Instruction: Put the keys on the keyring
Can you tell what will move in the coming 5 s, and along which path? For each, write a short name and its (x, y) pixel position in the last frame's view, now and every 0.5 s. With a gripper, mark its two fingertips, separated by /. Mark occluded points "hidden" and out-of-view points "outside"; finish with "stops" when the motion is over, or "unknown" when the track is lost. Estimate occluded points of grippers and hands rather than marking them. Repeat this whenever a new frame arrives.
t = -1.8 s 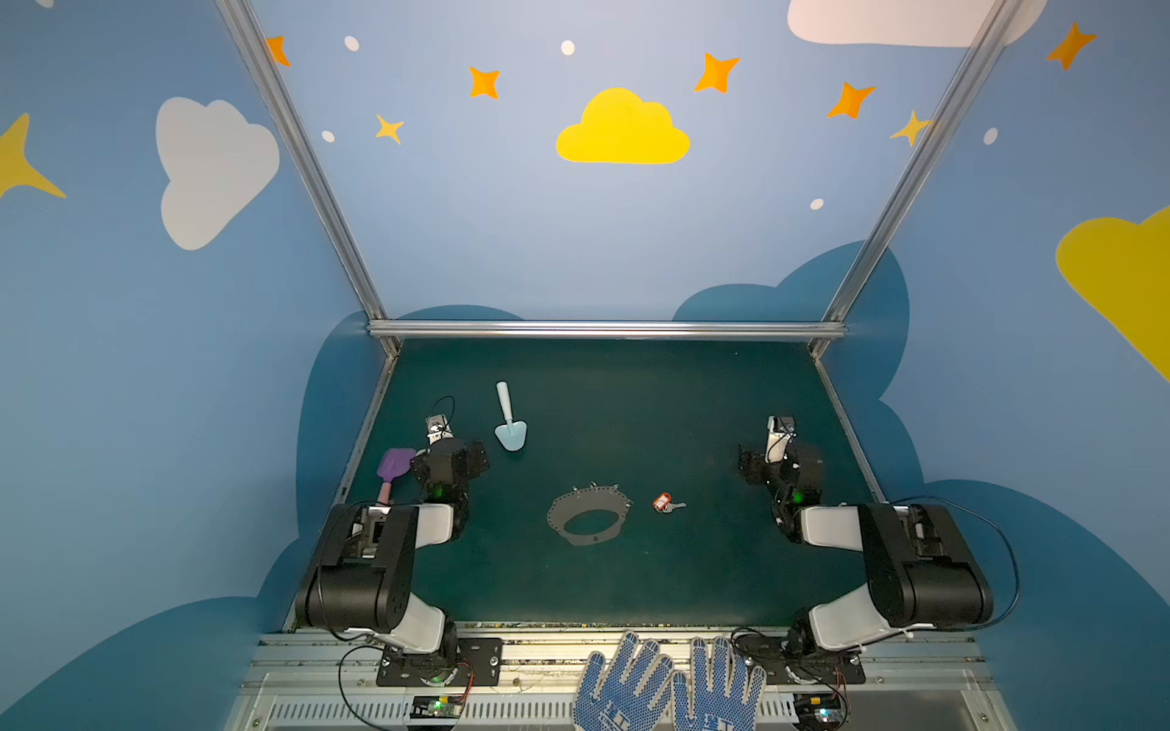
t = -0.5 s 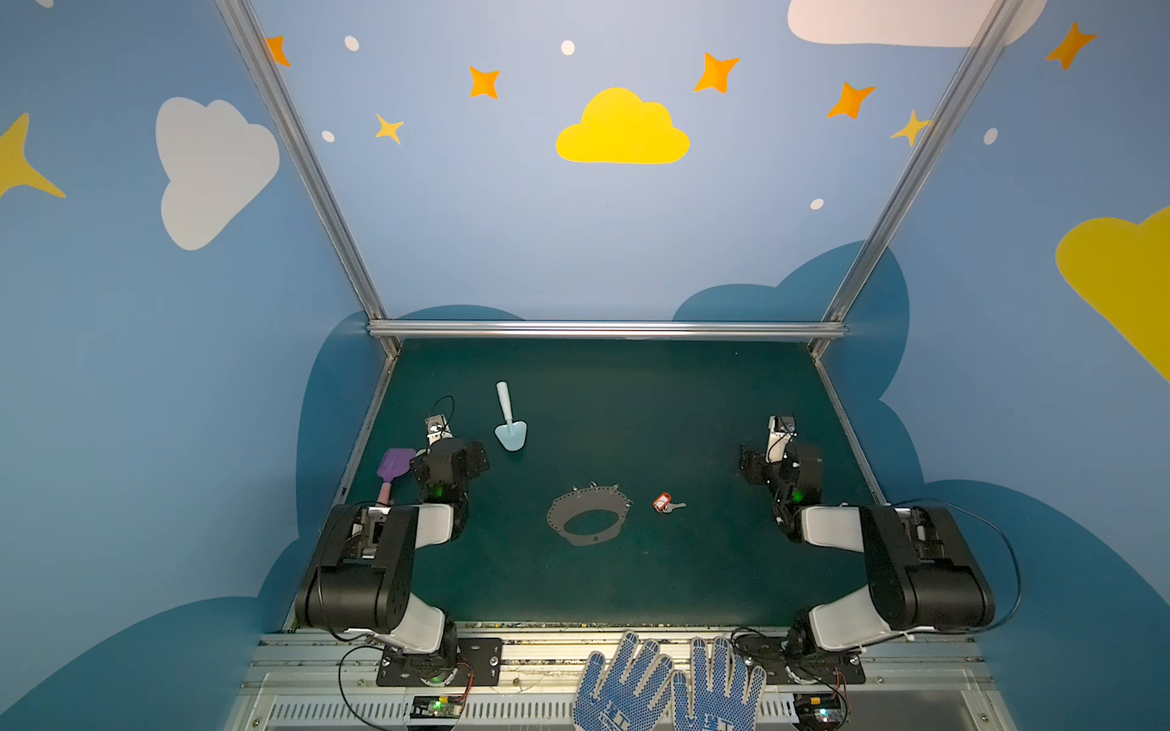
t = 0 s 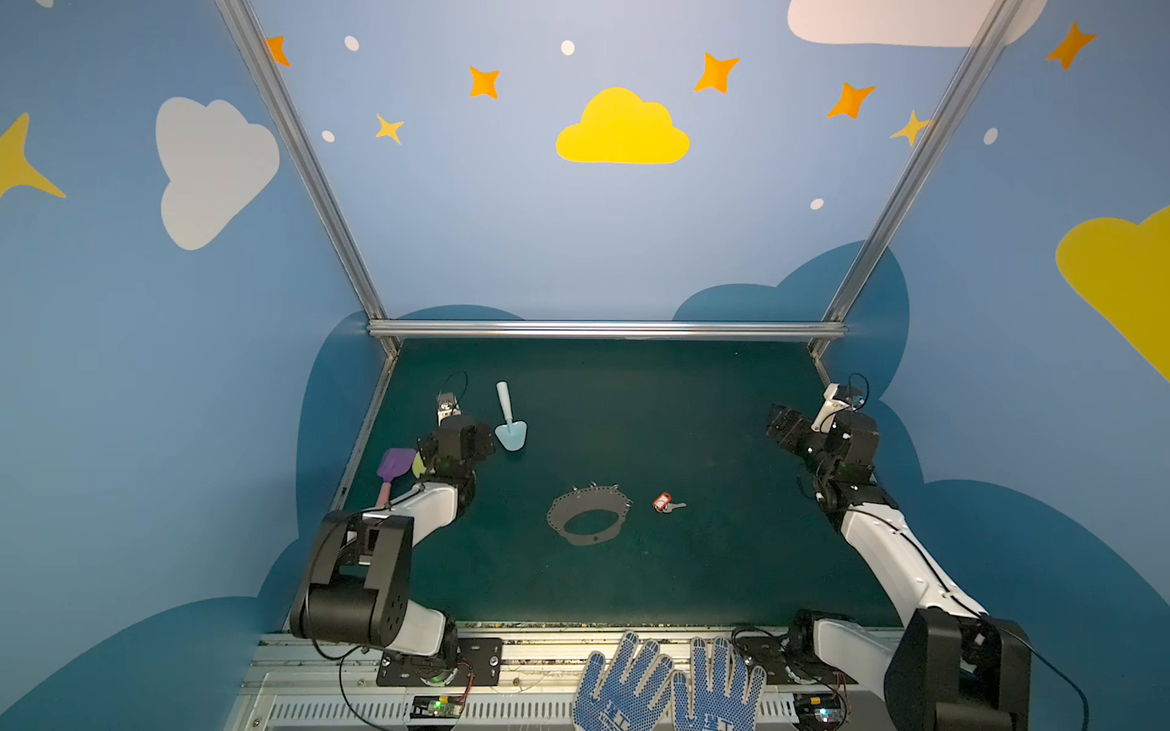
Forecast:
keys with red tag: (667, 503) (667, 503) (665, 504) (654, 504) (659, 503) (664, 503) (666, 503) (667, 503) (668, 489) (672, 455) (675, 420)
left gripper: (495, 439)/(486, 428) (510, 420)/(501, 409) (556, 468)/(550, 459) (567, 481)/(561, 473) (567, 481)/(561, 473) (575, 479)/(570, 472) (586, 479)/(581, 472) (597, 480)/(591, 473) (606, 474)/(601, 466) (612, 456)/(607, 449) (618, 439)/(614, 431)
right gripper: (766, 422)/(773, 406) (698, 446)/(707, 435) (658, 495)/(665, 482) (654, 506)/(658, 495) (654, 506)/(657, 495) (659, 498)/(659, 487) (660, 496)/(661, 487) (660, 498)/(663, 491) (663, 484)/(666, 478) (670, 447)/(671, 440) (676, 409)/(676, 402)

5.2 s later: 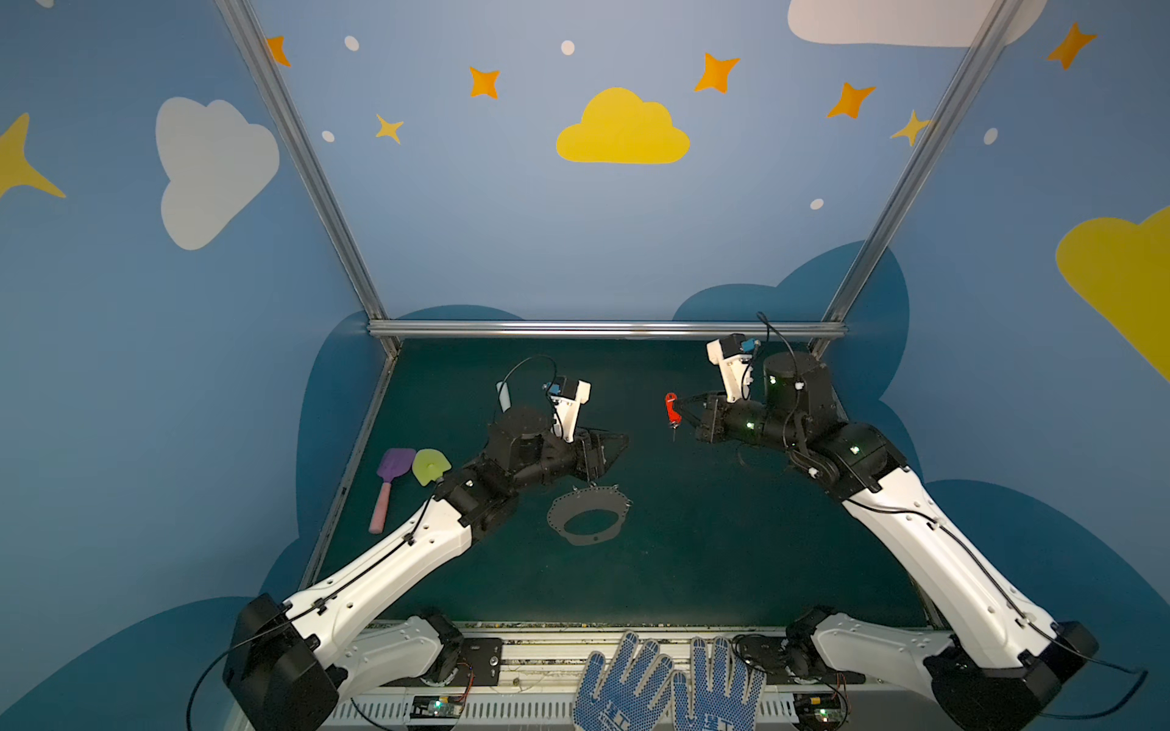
left gripper: (633, 440)/(629, 433) (660, 444)/(654, 433) (669, 437)/(664, 426) (666, 434)/(662, 425) (662, 432)/(660, 424) (662, 433)/(658, 424) (666, 433)/(664, 425) (666, 430)/(665, 424) (665, 427)/(663, 422) (661, 424)/(659, 419) (657, 421)/(656, 416)

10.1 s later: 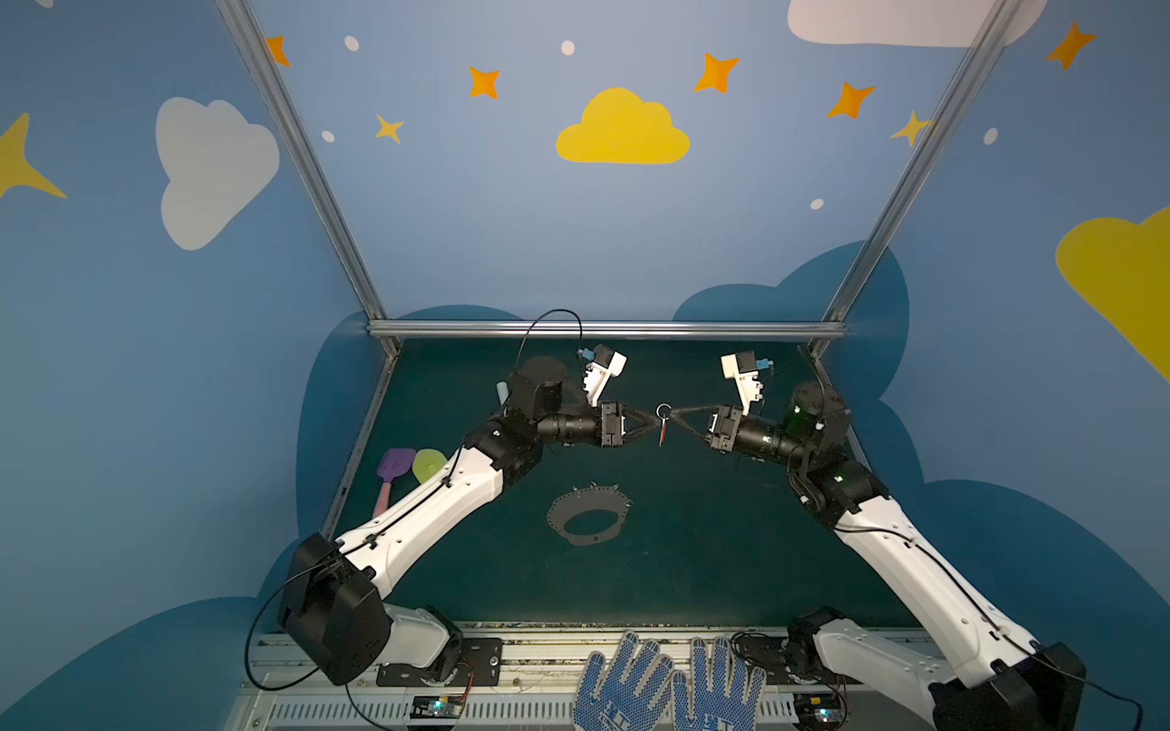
keys with red tag: (662, 426) (659, 426) (658, 428) (659, 428) (660, 429) (659, 429) (659, 429) (658, 429) (664, 439) (672, 450) (677, 459)
left gripper: (660, 424)/(660, 420) (659, 421)/(659, 417) (657, 418)/(657, 414) (656, 417)/(656, 413) (656, 417)/(656, 413) (656, 416)/(656, 412) (655, 414)/(655, 411) (655, 413)/(655, 410) (633, 439)/(632, 435) (607, 471)/(604, 466) (600, 488)/(595, 485)
right gripper: (669, 415)/(669, 411) (664, 418)/(664, 414) (664, 418)/(664, 415) (664, 417)/(664, 414) (664, 415)/(664, 412) (663, 416)/(663, 412) (663, 417)/(663, 413) (662, 418)/(662, 415) (668, 428)/(668, 425) (677, 441)/(677, 437) (683, 450)/(683, 447)

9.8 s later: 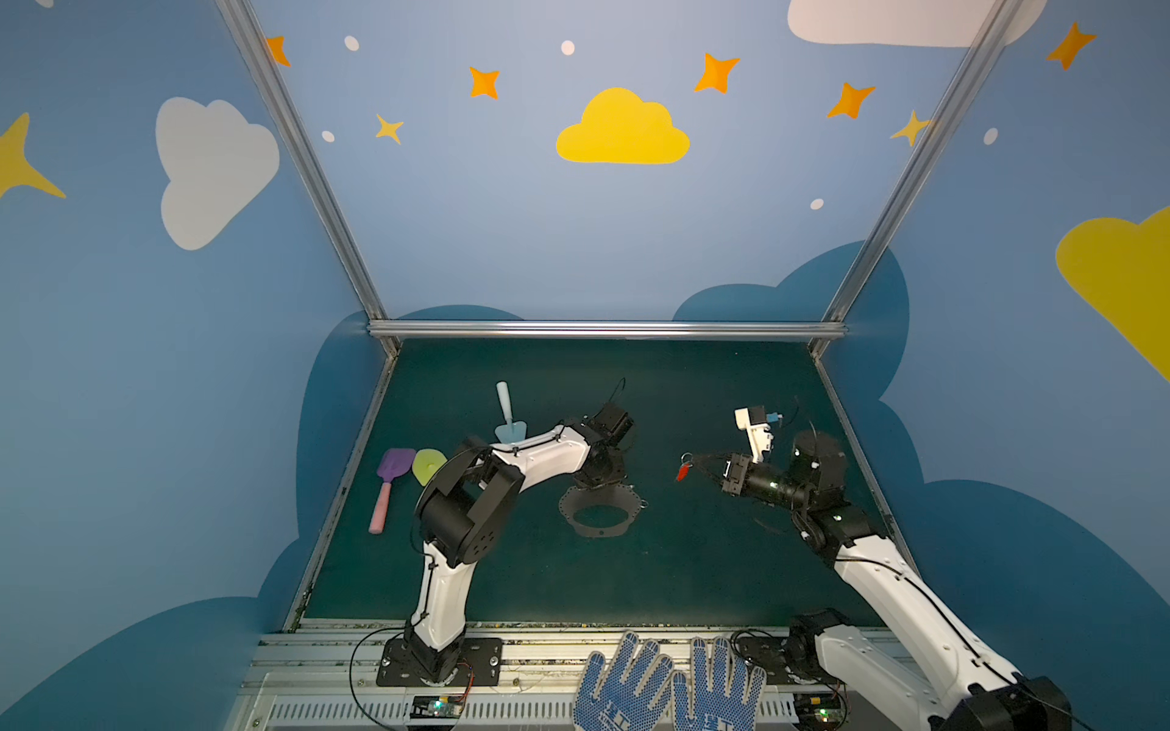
keys with red tag: (684, 468) (684, 468) (682, 467) (680, 466) (681, 466) (682, 466) (682, 474) (666, 498) (651, 511) (643, 512) (636, 514)
gray metal keyring plate: (600, 506) (601, 506) (605, 501) (608, 496) (616, 482) (625, 466) stops
left gripper: (601, 490)/(594, 490) (600, 490)/(594, 490) (601, 483)/(596, 483) (603, 476)/(597, 476) (611, 475)/(606, 475) (622, 475)/(616, 475) (605, 503)/(599, 501) stops
right gripper: (689, 459)/(689, 455) (689, 459)/(689, 455) (688, 458)/(688, 454) (686, 457)/(686, 453) (686, 457)/(686, 453) (687, 457)/(687, 453) (688, 465)/(688, 462) (670, 490)/(670, 486) (656, 504)/(656, 500) (649, 504)/(649, 500) (642, 503)/(642, 497)

